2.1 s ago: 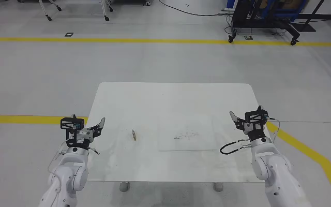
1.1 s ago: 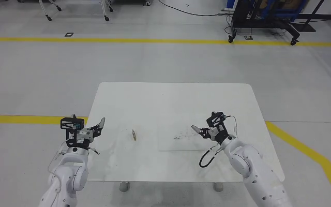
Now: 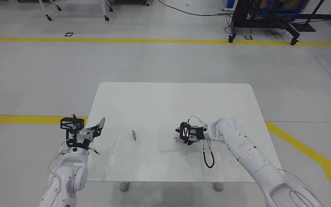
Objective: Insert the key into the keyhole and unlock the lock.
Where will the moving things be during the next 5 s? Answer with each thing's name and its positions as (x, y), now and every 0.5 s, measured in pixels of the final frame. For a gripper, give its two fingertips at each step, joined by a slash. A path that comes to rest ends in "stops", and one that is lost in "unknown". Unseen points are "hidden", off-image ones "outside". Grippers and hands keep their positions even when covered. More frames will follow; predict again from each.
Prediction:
small silver key: (176, 138) hidden hidden hidden hidden hidden hidden hidden (185, 122) (187, 117) (185, 114)
robot's left gripper: (76, 115)/(109, 119) (76, 115)/(109, 119) (76, 115)/(109, 119) (76, 115)/(109, 119) (127, 102)/(154, 117) (151, 107)/(171, 126) (153, 114)/(169, 135) (151, 107)/(169, 126) (143, 100)/(165, 117) (139, 99)/(148, 102) (153, 110)/(159, 111)
robot's right gripper: (176, 143)/(177, 130) (174, 138)/(174, 138) (174, 134)/(174, 134) (175, 135)/(175, 135) (175, 135)/(175, 135) (175, 135)/(175, 135) (175, 135)/(175, 135) (177, 127)/(177, 127) (183, 121)/(183, 121) (190, 108)/(190, 108) (182, 112)/(182, 111)

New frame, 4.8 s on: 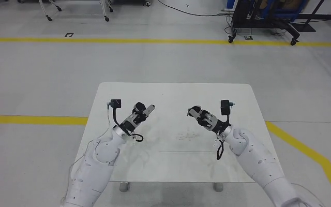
small silver key: (188, 114) (180, 114) (173, 114) (172, 114) (170, 114) (168, 114) (165, 111) (164, 116) (167, 125) (170, 133) (170, 134)
robot's left gripper: (144, 105)/(154, 107) (159, 115)/(159, 114) (167, 116)/(170, 118) (170, 117)/(172, 118) (169, 115)/(169, 115) (168, 114)/(168, 114) (164, 110)/(164, 110) (163, 118)/(163, 118) (169, 132)/(169, 132) stops
robot's right gripper: (189, 109)/(189, 109) (179, 109)/(179, 109) (175, 112)/(175, 112) (171, 111)/(171, 111) (171, 112)/(171, 112) (170, 113)/(170, 113) (177, 114)/(171, 114) (174, 129)/(175, 119) (176, 135)/(176, 127) (172, 134)/(171, 130) (172, 133)/(172, 133)

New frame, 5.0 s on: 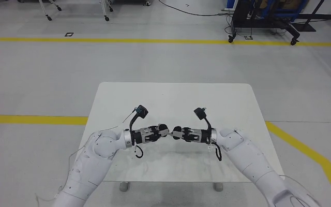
small silver key: (170, 134) (186, 119) (187, 119) (187, 118) (187, 118) (187, 118) (187, 118) (187, 118) (187, 118) (187, 118) (187, 115)
brass padlock: hidden hidden hidden (134, 135) (134, 135) (134, 135) (134, 135) (134, 136) (136, 135) (139, 133) (149, 129)
robot's left gripper: (169, 130)/(170, 131) (162, 125)/(170, 137) (148, 119)/(160, 132) (115, 138)/(142, 147) (126, 133)/(142, 134) (129, 132)/(139, 133) (135, 135)/(136, 135) (135, 134)/(137, 135) (133, 133)/(140, 134) (137, 132)/(137, 132) (143, 130)/(144, 130)
robot's right gripper: (172, 133)/(172, 133) (189, 119)/(189, 119) stops

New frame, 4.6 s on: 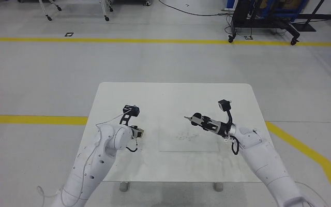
small silver key: (187, 118) (187, 115) (188, 111) (185, 105) (176, 96) (168, 101) (165, 107) (163, 111) (172, 109) (178, 109) (174, 110)
brass padlock: (140, 133) (151, 128) (163, 123) (170, 121) (169, 125) (168, 123) (164, 120) (159, 121) (163, 111) (164, 107) (162, 103)
robot's left gripper: (139, 131)/(139, 132) (146, 131)/(146, 131) (171, 119)/(171, 119) (168, 119)/(168, 119) (171, 126)/(171, 126) (169, 123)/(168, 122) (164, 117)/(164, 117) (163, 115)/(163, 115) (166, 106)/(166, 106) (167, 103)/(167, 103) (165, 98)/(165, 98)
robot's right gripper: (191, 118)/(191, 118) (191, 118)/(191, 118) (192, 110)/(192, 110) (191, 102)/(191, 102) (180, 95)/(180, 95) (171, 101)/(171, 101) (168, 107)/(168, 107) (167, 110)/(167, 110) (175, 108)/(175, 108) (181, 110)/(181, 110) (177, 111)/(177, 111)

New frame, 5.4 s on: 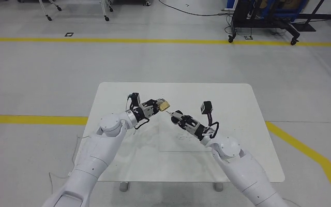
robot's right gripper: (172, 113)/(172, 113) (173, 113)/(173, 113) (174, 111)/(174, 111) (175, 110)/(175, 110) (174, 111)/(174, 111) (172, 112)/(172, 113) (177, 107)/(177, 107) (177, 108)/(177, 108) (175, 112)/(175, 112) (178, 113)/(178, 113) (173, 115)/(173, 115)

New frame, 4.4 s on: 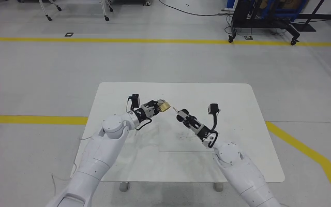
brass padlock: (164, 106) (165, 106) (165, 107) (165, 108) (165, 107) (165, 106) (165, 106) (166, 108) (167, 110) (169, 112) (170, 113)
robot's left gripper: (166, 101)/(166, 101) (167, 102)/(167, 102) (168, 102)/(168, 102) (168, 103)/(168, 103) (168, 103)/(168, 103) (167, 101)/(167, 101) (167, 102)/(167, 101) (167, 101)/(167, 101) (170, 107)/(170, 107) stops

